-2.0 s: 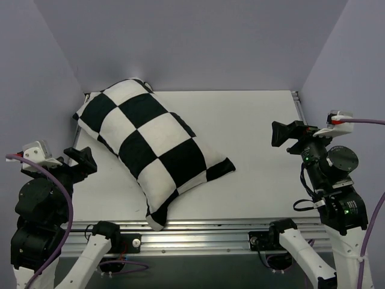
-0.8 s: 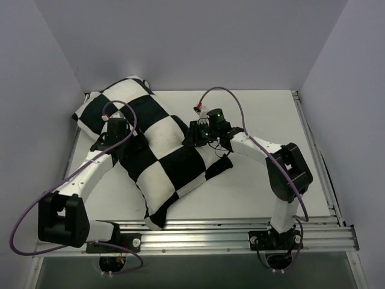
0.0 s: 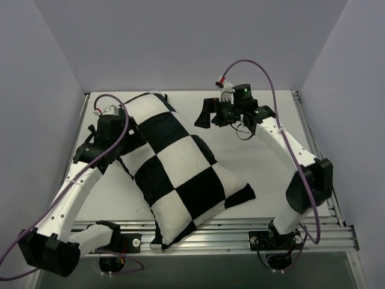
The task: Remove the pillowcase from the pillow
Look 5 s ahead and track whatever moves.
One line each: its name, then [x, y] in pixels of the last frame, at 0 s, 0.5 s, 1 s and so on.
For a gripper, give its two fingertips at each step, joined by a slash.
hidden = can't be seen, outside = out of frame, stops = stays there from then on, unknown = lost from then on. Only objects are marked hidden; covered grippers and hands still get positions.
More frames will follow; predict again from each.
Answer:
black and white checkered pillowcase: [169, 163] [168, 163] [200, 133] [184, 162] [179, 157] [177, 151] [179, 152] [178, 145] [172, 146] [176, 152] [170, 159]
robot's left gripper: [128, 148]/[146, 139] [139, 167]/[153, 157] [163, 139]/[176, 130] [136, 162]/[151, 153] [137, 163]/[153, 154] [141, 149]/[157, 140] [123, 102]/[141, 96] [130, 138]/[146, 131] [138, 137]/[158, 138] [145, 139]/[162, 134] [155, 165]/[172, 160]
robot's right gripper: [195, 125]/[211, 122] [180, 144]/[182, 143] [190, 105]/[191, 104] [149, 155]/[160, 143] [198, 148]/[218, 142] [207, 160]/[227, 157] [203, 166]/[225, 161] [206, 148]/[224, 148] [202, 111]/[223, 110] [211, 146]/[231, 145] [188, 140]/[206, 136]

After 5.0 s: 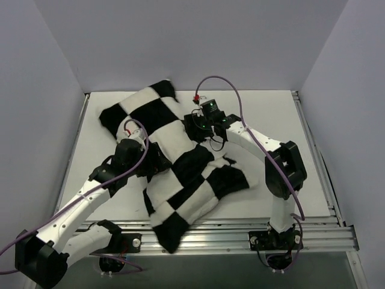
black and white checkered pillowcase: [170, 159] [139, 143] [140, 139] [139, 141] stops
robot's left gripper: [155, 168]/[171, 163] [158, 152]/[175, 147] [170, 135]/[189, 134] [179, 129]/[198, 128] [181, 133]/[200, 135] [171, 136]/[188, 137] [151, 138]/[163, 138] [159, 147]/[163, 146] [161, 148]/[165, 147] [158, 152]/[159, 151] [156, 152]/[158, 152]
robot's right gripper: [186, 138]/[203, 133] [188, 115]/[208, 111] [209, 138]/[225, 136] [206, 153]/[207, 153] [199, 160]/[200, 160] [201, 163]/[202, 163] [205, 161]/[206, 161] [194, 155]/[206, 153] [173, 150]/[192, 145] [201, 147]/[203, 147] [206, 155]/[207, 155]

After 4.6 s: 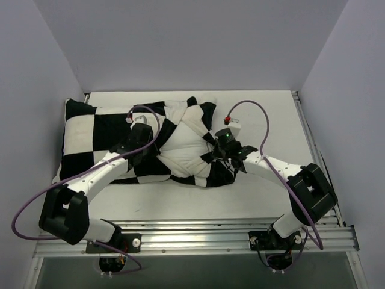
black and white checkered pillowcase: [138, 143] [137, 143] [136, 143] [135, 144] [134, 144] [133, 143] [134, 149] [137, 159] [134, 161] [140, 155] [151, 143]
white pillow: [141, 143] [140, 144] [139, 144] [138, 144] [137, 144] [136, 144] [139, 150] [143, 159] [139, 160] [145, 155] [156, 145]
robot's left gripper: [157, 152]/[157, 152] [155, 149]/[167, 148] [180, 139]/[198, 143] [177, 149]/[195, 149] [182, 148]/[182, 148] [178, 136]/[178, 136] [179, 132]/[179, 132] [181, 171]/[181, 171] [181, 171]/[181, 171] [172, 168]/[172, 168] [164, 171]/[164, 171]
robot's right gripper: [215, 149]/[217, 149] [202, 156]/[204, 156] [200, 154]/[201, 154] [197, 156]/[198, 156] [197, 157]/[198, 157] [207, 160]/[209, 160] [212, 162]/[214, 162] [211, 154]/[219, 154] [191, 149]/[207, 144] [224, 145]/[225, 145] [220, 154]/[221, 154]

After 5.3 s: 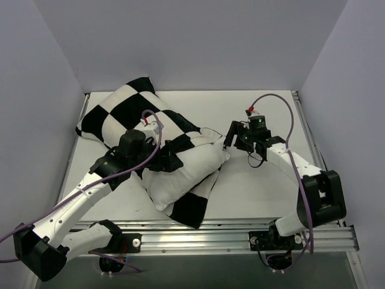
black and white checkered pillowcase: [151, 143] [151, 142] [153, 136] [153, 132] [153, 131] [150, 126] [149, 126] [146, 125] [155, 127] stops
white pillow: [156, 145] [157, 144] [158, 137] [157, 132] [156, 130] [153, 125] [153, 125] [159, 130] [177, 142] [176, 149] [176, 149]
robot's left gripper: [167, 162]/[183, 164] [139, 164]/[157, 157] [150, 155]/[167, 148] [149, 152]/[166, 146] [142, 166]/[159, 160] [160, 176]/[175, 173] [169, 171]/[179, 169] [155, 156]/[155, 156] [151, 148]/[151, 148] [133, 146]/[150, 140] [198, 129]/[212, 143]
robot's right gripper: [223, 143]/[236, 146] [186, 161]/[207, 151] [166, 186]/[185, 169] [187, 172]/[193, 168] [183, 164]/[184, 163] [180, 151]/[182, 151] [177, 152]/[179, 151] [194, 147]/[196, 147] [204, 159]/[205, 158] [201, 159]/[215, 153] [218, 148]/[236, 148]

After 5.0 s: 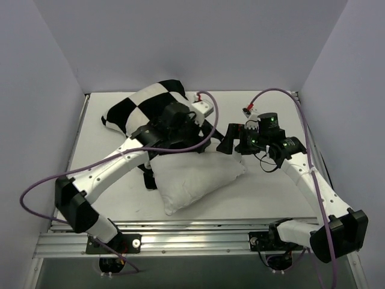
black and white checkered pillowcase: [156, 125] [156, 125] [155, 123] [151, 124] [149, 134] [148, 136] [147, 135] [147, 135] [146, 133] [144, 129] [143, 127]
white pillow: [176, 149] [176, 149] [173, 148] [172, 147] [180, 152] [183, 154] [183, 154] [183, 154] [185, 150] [183, 143] [182, 140]
robot's left gripper: [195, 129]/[210, 142] [210, 141]/[214, 146] [210, 141]/[210, 141] [192, 124]/[192, 124] [169, 106]/[169, 106] [160, 109]/[175, 109] [138, 138]/[157, 137] [141, 171]/[158, 167] [137, 172]/[154, 166] [148, 166]/[164, 163] [153, 164]/[171, 163]
robot's right gripper: [217, 148]/[234, 148] [221, 158]/[238, 159] [207, 163]/[225, 161] [204, 159]/[206, 158] [221, 152]/[223, 152] [232, 153]/[234, 153] [211, 146]/[233, 140] [174, 173]/[192, 155] [185, 169]/[189, 165] [183, 158]/[185, 157] [179, 154]/[181, 153]

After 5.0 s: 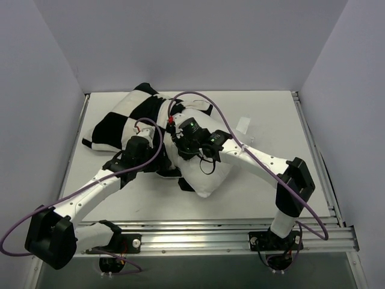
black and white checkered pillowcase: [143, 126] [143, 126] [160, 130] [170, 128] [175, 122] [175, 121] [168, 119] [154, 116] [149, 120] [146, 132] [148, 139]
white pillow: [182, 140] [183, 140] [200, 156] [196, 166] [174, 172] [174, 172] [175, 171] [176, 170] [172, 169] [188, 169] [208, 167]
robot's left gripper: [153, 164]/[171, 163] [160, 158]/[160, 158] [140, 144]/[140, 144] [134, 143]/[140, 138] [148, 117]/[168, 121] [192, 126]/[201, 142] [193, 134]/[193, 134] [191, 127]/[191, 127] [183, 123]/[183, 123] [153, 106]/[153, 106] [154, 102]/[157, 102]
robot's right gripper: [179, 154]/[181, 153] [181, 150]/[183, 149] [206, 150]/[208, 149] [203, 171]/[210, 162] [214, 147]/[229, 143] [214, 153]/[230, 152] [208, 155]/[223, 154] [190, 149]/[207, 148] [186, 153]/[187, 153] [202, 156]/[203, 155] [222, 149]/[223, 148]

